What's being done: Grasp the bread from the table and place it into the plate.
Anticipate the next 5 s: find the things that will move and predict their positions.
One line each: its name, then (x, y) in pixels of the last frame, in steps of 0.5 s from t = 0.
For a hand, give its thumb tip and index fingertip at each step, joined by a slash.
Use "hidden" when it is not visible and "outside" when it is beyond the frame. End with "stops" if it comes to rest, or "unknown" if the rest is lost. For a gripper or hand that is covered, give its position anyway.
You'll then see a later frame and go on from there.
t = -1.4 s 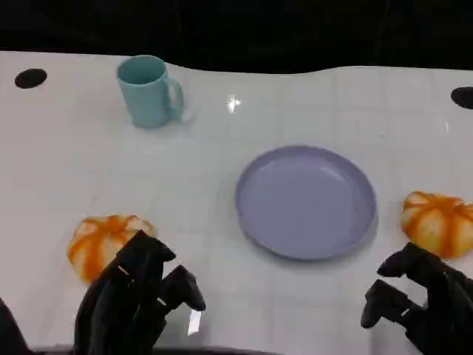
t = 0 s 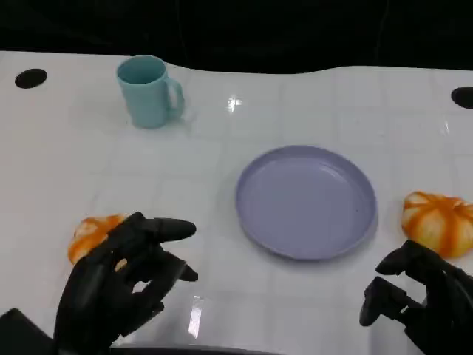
orange-striped bread bun: (112, 249) (112, 249) (112, 249) (112, 249) (112, 249) (112, 249) (117, 249) (116, 243) (143, 200) (198, 167) (242, 151)
left robot hand: (195, 277)/(194, 229) (178, 297)/(188, 209) (136, 297)/(155, 197) (126, 290)/(149, 201) (117, 283)/(143, 204) (115, 275)/(138, 215) (116, 271)/(138, 223) (117, 263)/(133, 215) (146, 224)/(157, 187) (203, 192)/(211, 155) (248, 176)/(255, 141)

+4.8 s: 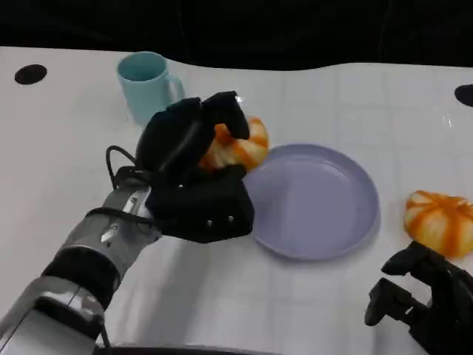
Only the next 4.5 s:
orange-striped bread bun: (231, 146) (257, 158) (283, 169) (301, 179) (293, 202) (286, 214) stops
left robot hand: (238, 172)/(243, 136) (264, 182)/(272, 148) (289, 192)/(300, 160) (303, 202)/(323, 159) (295, 199)/(327, 141) (278, 187)/(304, 126) (253, 204)/(255, 149) (226, 241)/(196, 195) (208, 296)/(175, 246) (199, 310)/(168, 259)

